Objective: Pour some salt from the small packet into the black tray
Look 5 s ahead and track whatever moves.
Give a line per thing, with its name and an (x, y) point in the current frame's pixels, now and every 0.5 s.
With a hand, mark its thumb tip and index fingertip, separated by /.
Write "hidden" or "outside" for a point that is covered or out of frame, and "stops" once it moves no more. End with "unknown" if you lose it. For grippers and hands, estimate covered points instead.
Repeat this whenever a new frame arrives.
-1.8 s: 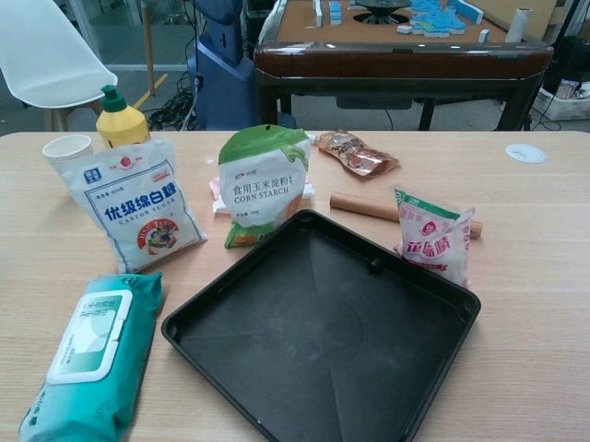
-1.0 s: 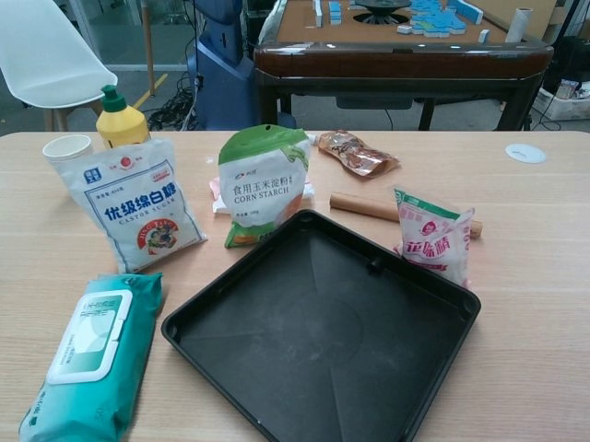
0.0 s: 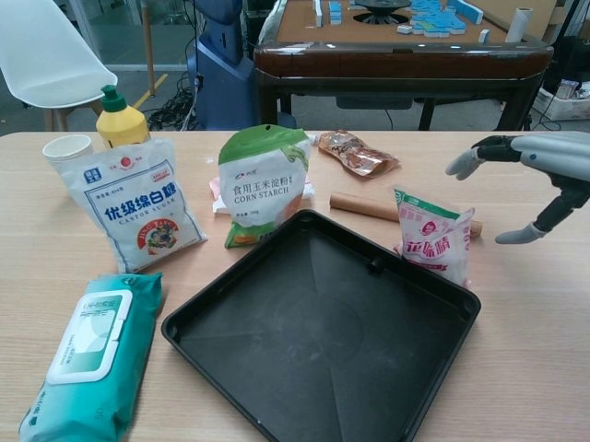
small pink and white salt packet: (434, 240) (434, 240) (434, 239) (466, 227) (539, 251) (520, 291) stops
silver five-fingered robot hand: (497, 239)/(447, 171) (457, 262)/(411, 200) (432, 257)/(412, 216) (460, 236)/(449, 199) (533, 262)/(532, 222) (515, 295)/(506, 253) (530, 307)/(493, 221) (577, 326)/(536, 219) (565, 336)/(527, 254) (541, 346)/(516, 278) (527, 348)/(509, 287)

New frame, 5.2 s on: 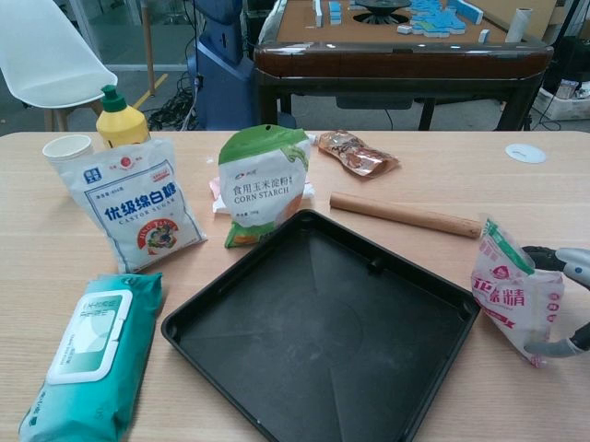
small pink and white salt packet: (515, 292) (513, 288) (515, 273) (520, 232) (450, 178) (403, 188) (381, 208) (372, 204) (374, 218) (388, 239) (394, 244)
silver five-fingered robot hand: (525, 347)/(508, 287) (519, 339)/(508, 286) (514, 324)/(513, 273) (518, 286)/(521, 231) (476, 217)/(442, 171) (442, 210)/(403, 176) (428, 208)/(391, 183) (419, 201)/(386, 179) (420, 212)/(387, 192) (434, 233)/(403, 214) (440, 237)/(408, 220)

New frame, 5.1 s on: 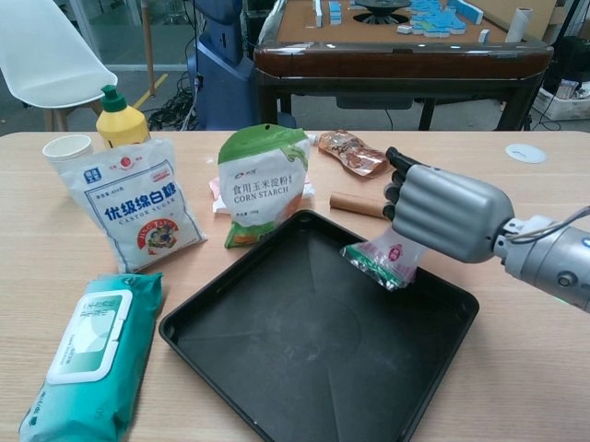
small pink and white salt packet: (395, 245) (383, 258) (379, 225) (384, 226) (394, 227) (412, 232) (435, 225) (474, 208) (500, 229) (500, 266) (489, 281)
silver five-fingered robot hand: (441, 238)/(409, 220) (427, 250)/(395, 232) (427, 219)/(395, 198) (432, 221)/(400, 199) (442, 225)/(407, 201) (449, 248)/(423, 215) (462, 254)/(447, 213) (494, 248)/(483, 202) (520, 271)/(506, 224) (520, 304)/(505, 257) (509, 319)/(493, 270)

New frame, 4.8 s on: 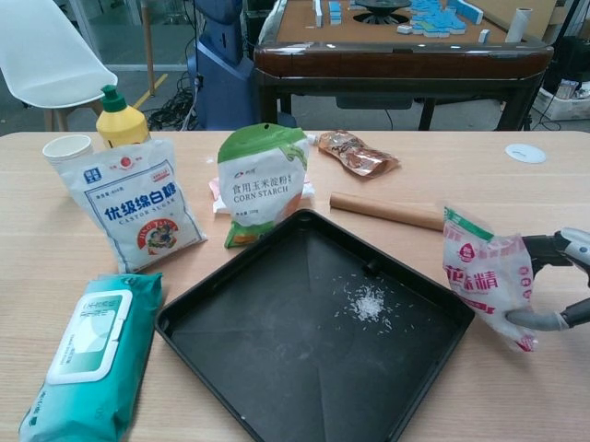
small pink and white salt packet: (489, 278) (490, 285) (499, 294) (501, 303) (500, 306) (504, 314) (502, 314) (511, 301) (485, 277) (459, 269) (453, 271)
silver five-fingered robot hand: (507, 316)/(494, 268) (511, 323)/(491, 273) (523, 327)/(500, 274) (527, 330)/(497, 277) (528, 333)/(492, 279) (536, 342)/(493, 264) (494, 326)/(460, 270) (515, 294)/(484, 260) (496, 263)/(469, 240) (467, 268)/(437, 206) (480, 273)/(447, 177)

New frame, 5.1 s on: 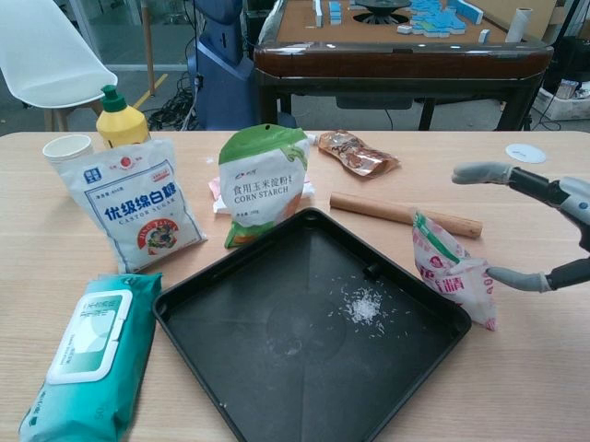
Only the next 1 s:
silver five-fingered robot hand: (487, 271)/(454, 172) (588, 262)/(560, 161) outside

